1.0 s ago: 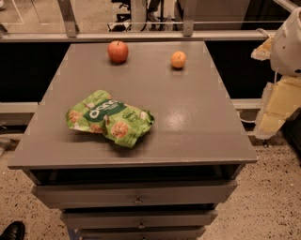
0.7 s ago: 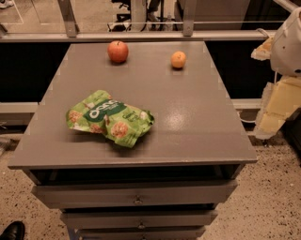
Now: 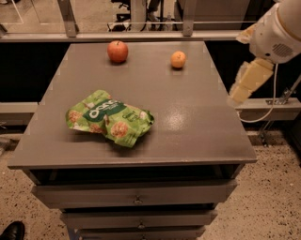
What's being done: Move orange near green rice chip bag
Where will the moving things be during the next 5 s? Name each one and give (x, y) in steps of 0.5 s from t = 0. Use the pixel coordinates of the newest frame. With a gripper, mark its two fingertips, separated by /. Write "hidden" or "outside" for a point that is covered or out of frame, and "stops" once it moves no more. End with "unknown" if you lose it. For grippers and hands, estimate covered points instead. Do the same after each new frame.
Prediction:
orange: (178, 60) (178, 60) (178, 60) (178, 60) (178, 60) (178, 60) (178, 60) (178, 61) (177, 65) (172, 76) (162, 92)
robot gripper: (231, 103)/(237, 38) (211, 85)/(223, 29) (206, 83)/(221, 29) (186, 73)/(208, 30) (175, 69)/(199, 35) (169, 69)/(193, 41) (163, 68)/(186, 46) (168, 65)/(174, 55) (169, 68)/(173, 60) (164, 79)/(169, 68) (155, 96)/(159, 83)

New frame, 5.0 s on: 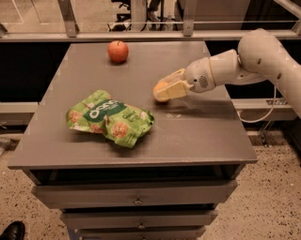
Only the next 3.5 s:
orange: (162, 92) (155, 97) (152, 100) (150, 101) (148, 103) stops
robot gripper: (155, 96)/(159, 83) (149, 101)/(151, 87) (147, 105)/(148, 88) (146, 109)/(147, 88) (146, 113)/(146, 88) (156, 116)/(155, 80) (174, 105)/(178, 66) (188, 95)/(197, 53)

